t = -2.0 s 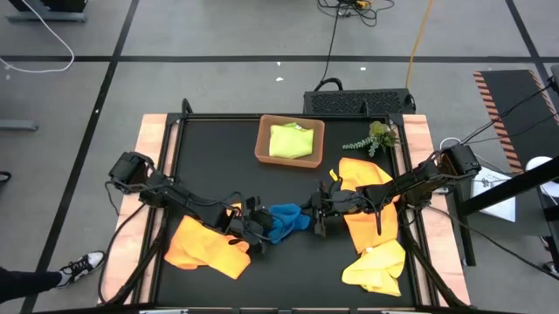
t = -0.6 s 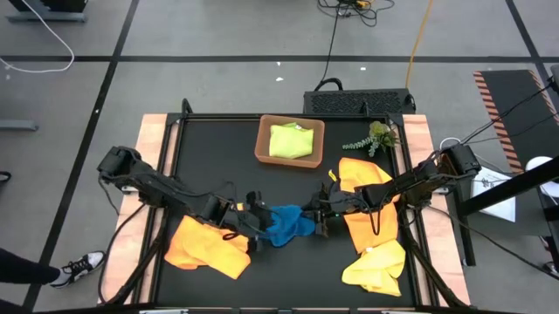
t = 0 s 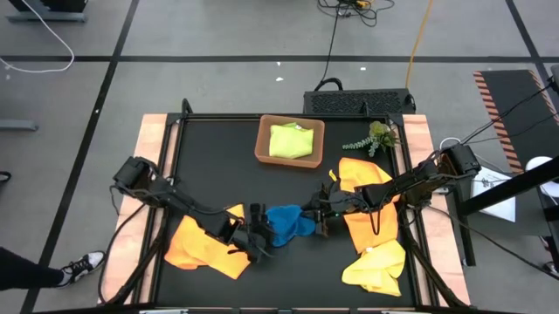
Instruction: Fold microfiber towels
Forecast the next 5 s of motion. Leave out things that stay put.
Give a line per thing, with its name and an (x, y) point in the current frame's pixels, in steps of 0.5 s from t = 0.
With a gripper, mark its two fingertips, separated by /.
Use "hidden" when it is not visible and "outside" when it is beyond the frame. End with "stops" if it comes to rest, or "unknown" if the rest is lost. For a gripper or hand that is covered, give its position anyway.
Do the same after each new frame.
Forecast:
blue microfiber towel: (286, 224) (286, 224) (287, 224) (293, 225) (294, 224) (296, 223) (295, 227) (303, 248) (300, 247) (292, 239) (290, 231)
left gripper: (275, 235)/(273, 225) (276, 237)/(274, 222) (277, 235)/(273, 222) (285, 229)/(281, 215) (286, 225)/(284, 217) (288, 222)/(287, 218) (278, 216)/(278, 212) (270, 235)/(270, 231) (267, 227)/(268, 223) (266, 210)/(267, 207) (265, 204)/(266, 201)
right gripper: (300, 208)/(301, 215) (300, 208)/(301, 215) (303, 212)/(304, 220) (313, 215)/(313, 222) (313, 215)/(313, 223) (314, 215)/(313, 224) (315, 228)/(316, 233) (338, 245)/(341, 248) (337, 233)/(339, 236) (328, 214)/(329, 216) (330, 211)/(331, 213)

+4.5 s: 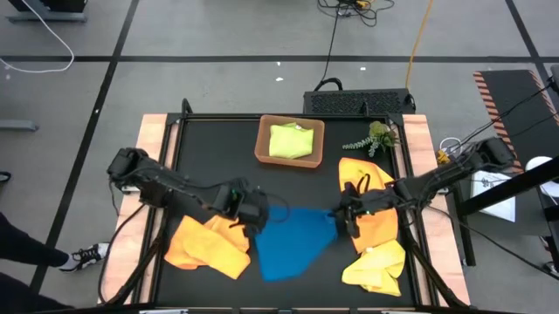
blue microfiber towel: (292, 239) (290, 231) (289, 223) (292, 230) (297, 240) (297, 226) (297, 214) (297, 216) (298, 217) (297, 211) (297, 211)
left gripper: (266, 210)/(267, 207) (265, 204)/(266, 201) (264, 198)/(265, 194) (257, 203)/(258, 200) (250, 212)/(251, 208) (254, 203)/(255, 200) (258, 196)/(259, 194) (260, 201)/(261, 198) (262, 205)/(263, 202) (261, 189)/(262, 186) (262, 191)/(262, 188)
right gripper: (328, 214)/(329, 216) (330, 211)/(331, 213) (331, 208)/(333, 211) (334, 221)/(336, 224) (336, 236)/(338, 238) (334, 215)/(335, 217) (332, 199)/(333, 202) (332, 206)/(333, 208) (332, 212)/(333, 215) (331, 192)/(332, 195) (333, 196)/(334, 199)

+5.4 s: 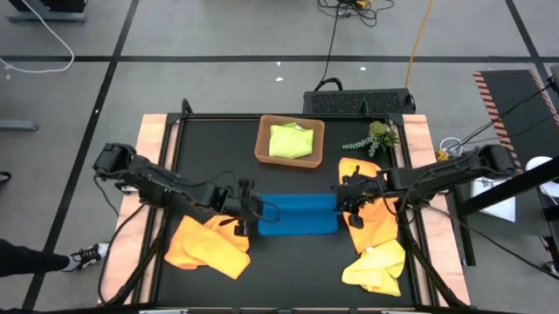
left gripper: (263, 205)/(264, 202) (264, 222)/(264, 219) (265, 230)/(266, 225) (277, 224)/(279, 214) (291, 219)/(291, 210) (298, 219)/(298, 207) (300, 217)/(300, 206) (300, 218)/(300, 206) (301, 218)/(301, 206) (303, 216)/(302, 205) (310, 211)/(311, 199)
right gripper: (333, 208)/(334, 211) (334, 218)/(335, 221) (335, 220)/(338, 226) (332, 204)/(337, 216) (332, 203)/(338, 211) (334, 204)/(338, 210) (329, 198)/(333, 201) (329, 199)/(333, 201) (327, 200)/(330, 202) (321, 202)/(323, 205) (313, 207)/(316, 209)

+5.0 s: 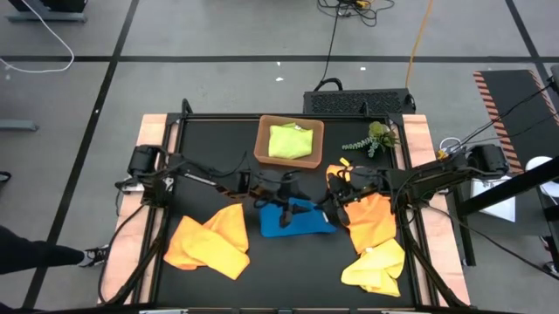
blue microfiber towel: (295, 217) (294, 217) (290, 217) (289, 217) (288, 217) (287, 217) (287, 218) (285, 221) (285, 222) stops
left gripper: (310, 211)/(311, 199) (314, 208)/(314, 196) (310, 215)/(314, 203) (310, 210)/(315, 205) (310, 209)/(313, 206) (309, 208)/(312, 206) (306, 211)/(309, 209) (298, 221)/(301, 218) (299, 214)/(302, 211) (293, 222)/(296, 218) (292, 219)/(295, 216)

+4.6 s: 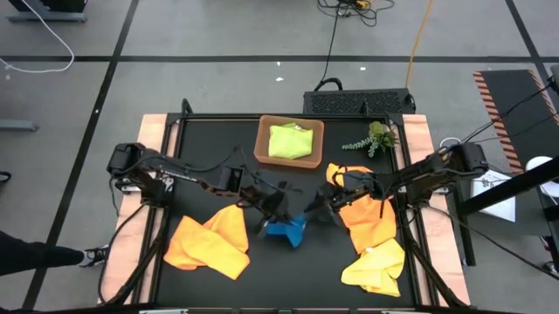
blue microfiber towel: (287, 227) (288, 224) (289, 222) (290, 220) (290, 218) (290, 217) (289, 218) (297, 244) (293, 240) (291, 231) (289, 222)
left gripper: (292, 224)/(294, 221) (292, 217)/(295, 214) (293, 211)/(296, 208) (293, 207)/(295, 204) (290, 208)/(292, 205) (289, 208)/(291, 204) (285, 208)/(286, 205) (281, 234)/(282, 230) (283, 226)/(285, 222) (285, 215)/(286, 212) (283, 207)/(285, 203)
right gripper: (303, 210)/(307, 218) (305, 208)/(309, 216) (307, 206)/(311, 215) (309, 205)/(312, 214) (309, 209)/(311, 216) (308, 209)/(311, 216) (313, 214)/(314, 218) (322, 242)/(326, 243) (318, 229)/(321, 232) (314, 218)/(317, 222) (311, 214)/(313, 217)

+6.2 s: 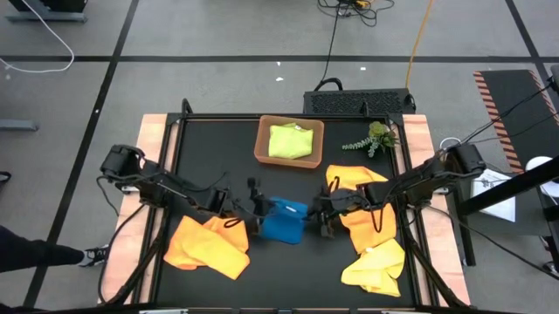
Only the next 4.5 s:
blue microfiber towel: (284, 221) (283, 223) (283, 225) (281, 229) (281, 229) (281, 229) (282, 229) (284, 222) (287, 198) (285, 163)
left gripper: (273, 207)/(274, 203) (271, 219)/(272, 216) (269, 232)/(271, 227) (272, 248)/(272, 230) (269, 224)/(274, 216) (267, 213)/(275, 210) (267, 215)/(274, 212) (270, 204)/(273, 203) (270, 183)/(272, 181) (269, 149)/(271, 146)
right gripper: (303, 217)/(306, 220) (301, 224)/(304, 228) (299, 228)/(302, 232) (297, 215)/(300, 225) (299, 210)/(301, 220) (299, 207)/(300, 218) (298, 209)/(299, 217) (299, 206)/(300, 210) (300, 185)/(302, 189) (302, 151)/(303, 155)

